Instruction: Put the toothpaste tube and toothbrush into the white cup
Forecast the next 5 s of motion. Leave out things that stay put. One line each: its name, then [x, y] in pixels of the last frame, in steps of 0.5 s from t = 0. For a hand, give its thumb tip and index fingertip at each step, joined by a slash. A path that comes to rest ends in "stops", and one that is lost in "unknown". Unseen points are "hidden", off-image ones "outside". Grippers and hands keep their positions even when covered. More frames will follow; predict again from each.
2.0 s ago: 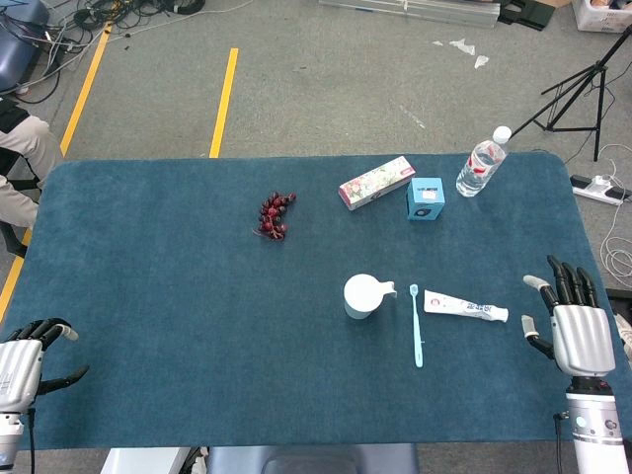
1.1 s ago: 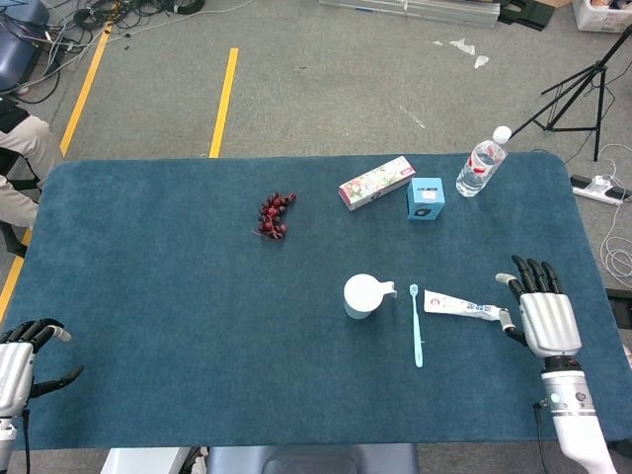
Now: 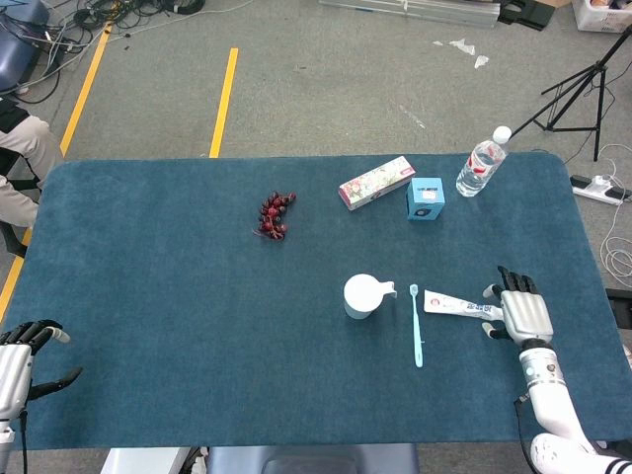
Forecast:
white toothpaste tube: [465, 306] [465, 306] [465, 306] [463, 307] [460, 304] [465, 299] [475, 294] [453, 285] [406, 281] [381, 279] [375, 281]
left robot hand: [82, 368]/[68, 341] [83, 368]/[69, 341] [82, 368]/[69, 342] [82, 368]/[68, 341] [81, 368]/[67, 341] [81, 368]/[68, 341] [81, 368]/[67, 341] [79, 367]/[65, 341] [72, 367]/[57, 341] [68, 368]/[53, 341] [67, 368]/[51, 341]
right robot hand: [485, 325]/[485, 294] [481, 322]/[483, 299] [478, 321]/[481, 303] [476, 318]/[480, 305] [475, 314]/[479, 301] [478, 306]/[482, 292] [477, 300]/[480, 283] [456, 292]/[458, 273] [408, 290]/[407, 270] [385, 290]/[382, 269] [378, 292]/[374, 270]

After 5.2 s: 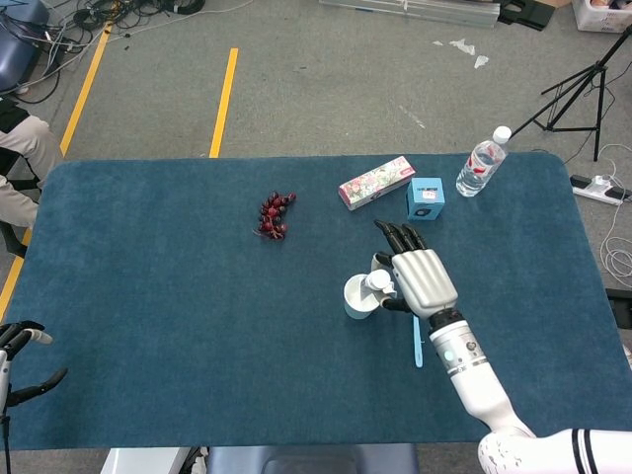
right robot hand: [377, 292]/[373, 272] [376, 295]/[372, 274] [376, 296]/[373, 274] [375, 297]/[372, 276] [373, 297]/[370, 276] [373, 298]/[368, 277] [373, 298]/[364, 274] [374, 298]/[362, 265] [398, 295]/[387, 256] [443, 301]/[428, 273] [455, 313]/[438, 297]

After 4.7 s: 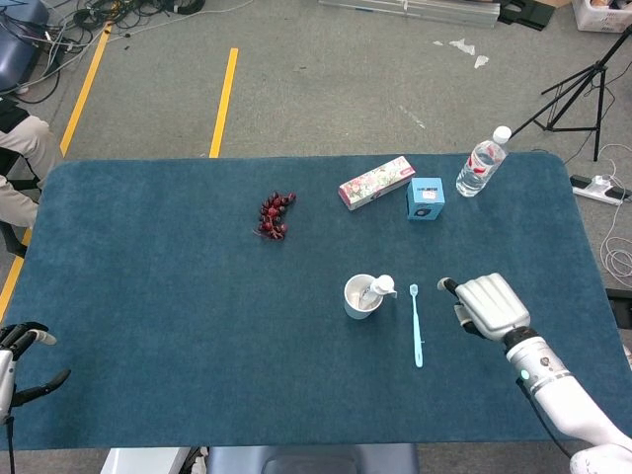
light blue toothbrush: [417, 327] [417, 327] [417, 327] [417, 327] [417, 327] [418, 327] [422, 328] [430, 331] stops
right robot hand: [457, 306]/[439, 286] [453, 318]/[437, 304] [444, 330]/[429, 314] [428, 331]/[412, 317] [423, 331]/[408, 317] [426, 330]/[412, 318] [432, 329]/[419, 318] [442, 333]/[429, 321] [441, 331]/[427, 319] [441, 339]/[424, 319] [440, 348]/[419, 324]

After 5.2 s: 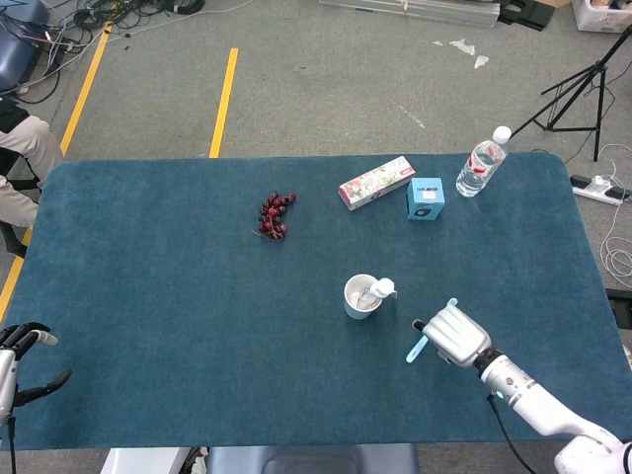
light blue toothbrush: [431, 332] [431, 332] [431, 332] [431, 332] [432, 332] [436, 335] [435, 331] [431, 330] [425, 332] [414, 337] [395, 340]
right robot hand: [438, 352]/[416, 327] [432, 355]/[411, 334] [427, 355]/[408, 338] [422, 356]/[404, 341] [420, 355]/[405, 342] [420, 355]/[407, 343] [418, 351]/[408, 339] [416, 350]/[406, 338] [411, 353]/[405, 340] [403, 359]/[399, 347] [387, 363]/[383, 350]

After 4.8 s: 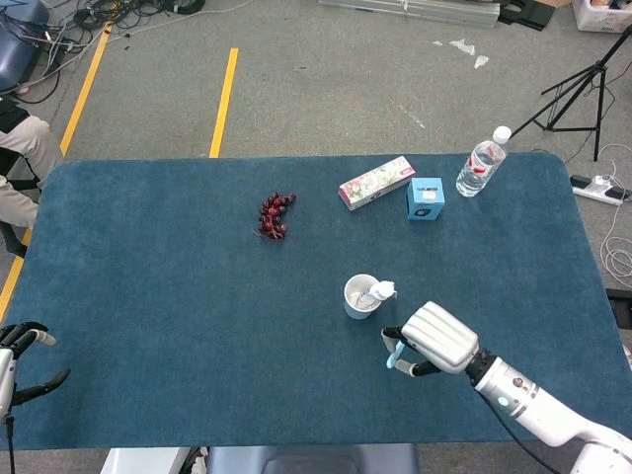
light blue toothbrush: [404, 340] [383, 340] [366, 328] [357, 305] [357, 300] [360, 297] [358, 298] [360, 306] stops
right robot hand: [395, 362]/[391, 350] [375, 364]/[371, 351] [360, 351]/[356, 337] [353, 326]/[349, 312] [353, 317]/[349, 303] [357, 309]/[354, 296] [363, 302]/[357, 287] [370, 302]/[360, 281] [399, 303]/[390, 278] [460, 314]/[454, 286] [496, 321]/[493, 290]

